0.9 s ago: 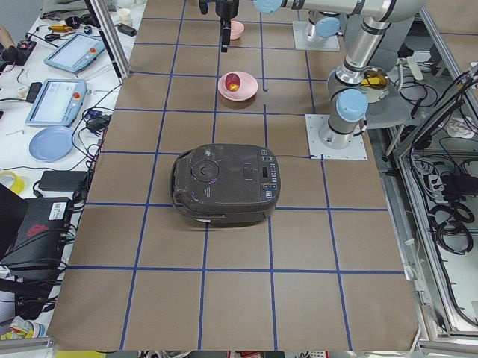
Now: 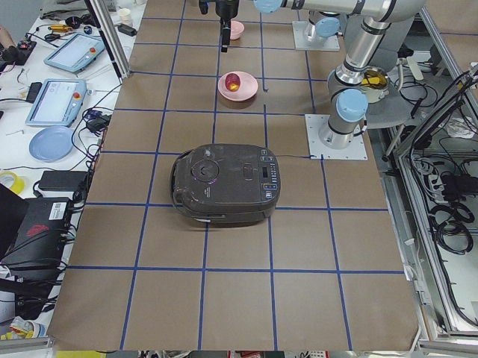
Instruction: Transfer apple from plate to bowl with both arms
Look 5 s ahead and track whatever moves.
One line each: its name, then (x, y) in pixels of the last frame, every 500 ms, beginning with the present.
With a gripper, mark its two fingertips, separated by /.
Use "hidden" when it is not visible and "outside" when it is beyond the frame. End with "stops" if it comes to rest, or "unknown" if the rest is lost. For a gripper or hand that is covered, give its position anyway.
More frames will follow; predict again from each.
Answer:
robot's left gripper: (224, 53)/(223, 39) (224, 53)/(223, 39) (224, 53)/(223, 39) (223, 53)/(222, 38) (222, 55)/(221, 40) (221, 57)/(219, 44) (227, 67)/(225, 55) (232, 80)/(232, 69) (230, 87)/(231, 76) (231, 89)/(233, 80) (228, 86)/(230, 78)
robot's right gripper: outside outside outside outside outside outside (230, 4)/outside (233, 23)/(235, 16) (233, 32)/(235, 26) (234, 31)/(235, 29) (233, 34)/(233, 33)

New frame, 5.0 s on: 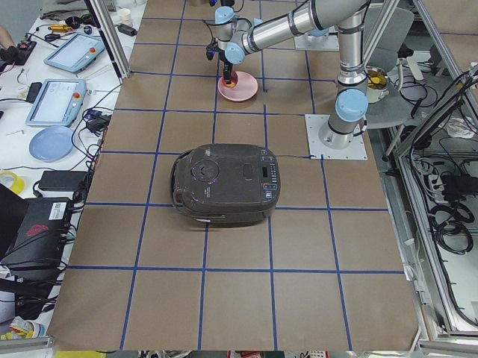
red apple: (230, 79) (224, 71) (224, 61) (226, 51) (230, 51) (235, 51) stops
robot's left gripper: (228, 86)/(230, 78) (223, 78)/(224, 70) (222, 68)/(221, 59) (227, 58)/(224, 48) (236, 51)/(232, 41) (238, 57)/(234, 49) (238, 57)/(233, 46) (239, 45)/(236, 31) (244, 31)/(244, 17) (234, 42)/(233, 27) (227, 50)/(228, 36)
robot's right gripper: (233, 34)/(233, 33) (236, 46)/(236, 45) (236, 50)/(237, 48) (227, 37)/(229, 28) (223, 18)/(227, 8) (224, 4)/outside (224, 3)/outside (223, 0)/outside outside stops

